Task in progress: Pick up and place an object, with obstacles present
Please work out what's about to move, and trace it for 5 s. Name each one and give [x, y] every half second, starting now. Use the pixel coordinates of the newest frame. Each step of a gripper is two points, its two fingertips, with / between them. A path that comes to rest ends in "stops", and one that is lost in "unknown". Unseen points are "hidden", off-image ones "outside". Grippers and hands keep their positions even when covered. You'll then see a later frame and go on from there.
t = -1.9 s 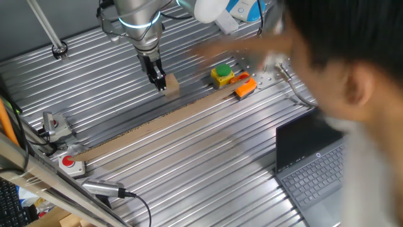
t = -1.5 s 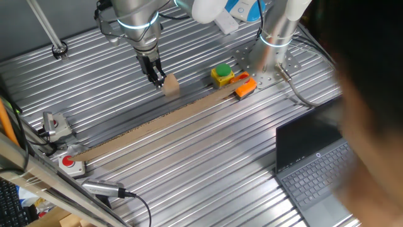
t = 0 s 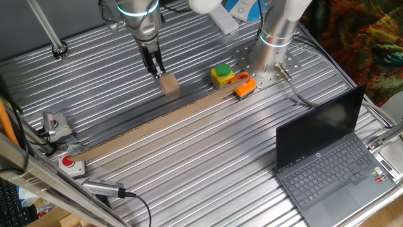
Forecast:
gripper: [156, 78]/[156, 78] [157, 76]/[157, 76] [161, 77]/[159, 73] [164, 79]/[158, 70] [166, 80]/[159, 69] [166, 82]/[159, 71] [165, 82]/[158, 71] [165, 82]/[158, 71] [166, 83]/[159, 72] [166, 84]/[162, 76] [168, 85]/[164, 78]

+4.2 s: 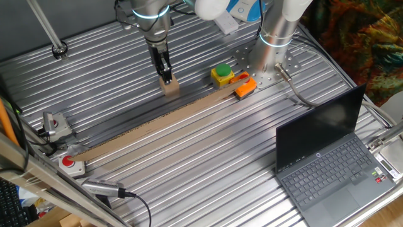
gripper: [167, 85]/[160, 74] [167, 84]/[163, 77] [168, 86]/[164, 79] [167, 85]/[165, 80] [166, 82]/[166, 82] [166, 83]/[166, 83] [166, 83]/[166, 83] [166, 82]/[166, 82] [167, 82]/[167, 82] [166, 85]/[165, 84] [168, 87]/[164, 80]

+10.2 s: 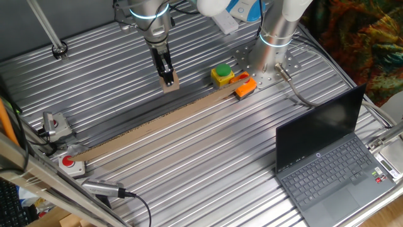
wooden block: [169, 81] [167, 79] [166, 77] [164, 73] [160, 71] [157, 71] [154, 73] [151, 74] stops
gripper: [168, 85]/[163, 73] [166, 83]/[160, 72] [165, 82]/[159, 70] [163, 77]/[157, 65] [158, 75]/[152, 62] [153, 74]/[147, 61] [148, 77]/[143, 63] [147, 79]/[142, 64] stops

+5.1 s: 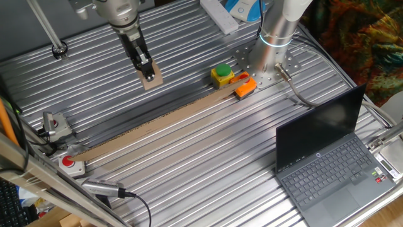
wooden block: [150, 75] [149, 75] [149, 75] [149, 75] [150, 75] [150, 74] [152, 73] [158, 73] [169, 76] [178, 81] [187, 88]
gripper: [149, 78]/[140, 65] [149, 78]/[140, 65] [149, 78]/[140, 66] [149, 78]/[140, 65] [148, 78]/[140, 66] [148, 78]/[140, 65] [150, 77]/[142, 63] [158, 77]/[150, 63] [167, 80]/[160, 65] [177, 86]/[170, 70] [186, 93]/[179, 77]

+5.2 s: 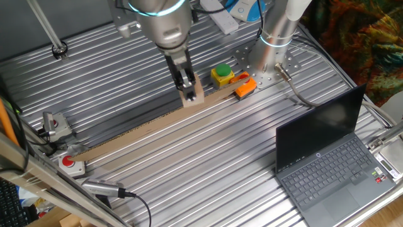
wooden block: [191, 90] [196, 97] [199, 99] [198, 99] [199, 99] [199, 99] [199, 100] [199, 100] [198, 100] [201, 104] [203, 109]
gripper: [192, 98]/[185, 81] [197, 103]/[190, 86] [198, 105]/[191, 88] [198, 105]/[191, 87] [198, 105]/[190, 88] [199, 104]/[189, 88] [199, 105]/[189, 89] [200, 104]/[189, 88] [200, 104]/[189, 89] [201, 105]/[190, 89] [205, 115]/[194, 98]

